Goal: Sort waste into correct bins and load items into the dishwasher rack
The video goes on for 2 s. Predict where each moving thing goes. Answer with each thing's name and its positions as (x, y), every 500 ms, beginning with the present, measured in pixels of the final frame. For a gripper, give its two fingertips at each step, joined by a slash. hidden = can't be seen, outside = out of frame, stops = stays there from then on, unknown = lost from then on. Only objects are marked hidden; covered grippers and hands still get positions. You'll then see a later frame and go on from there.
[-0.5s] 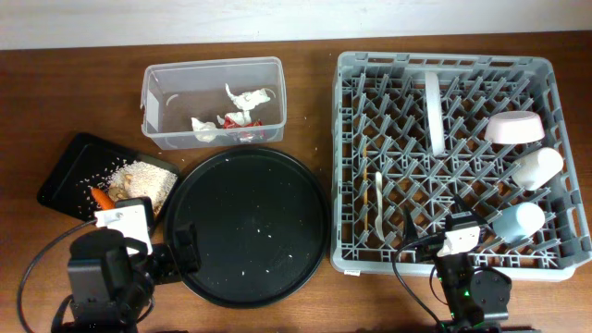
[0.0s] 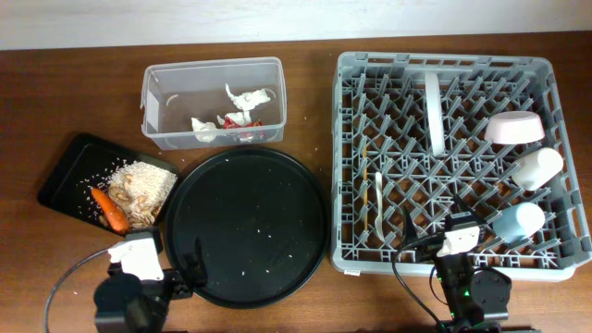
robot's left gripper: (146, 248)/(197, 240) (157, 205)/(208, 208) (161, 208)/(211, 213) stops

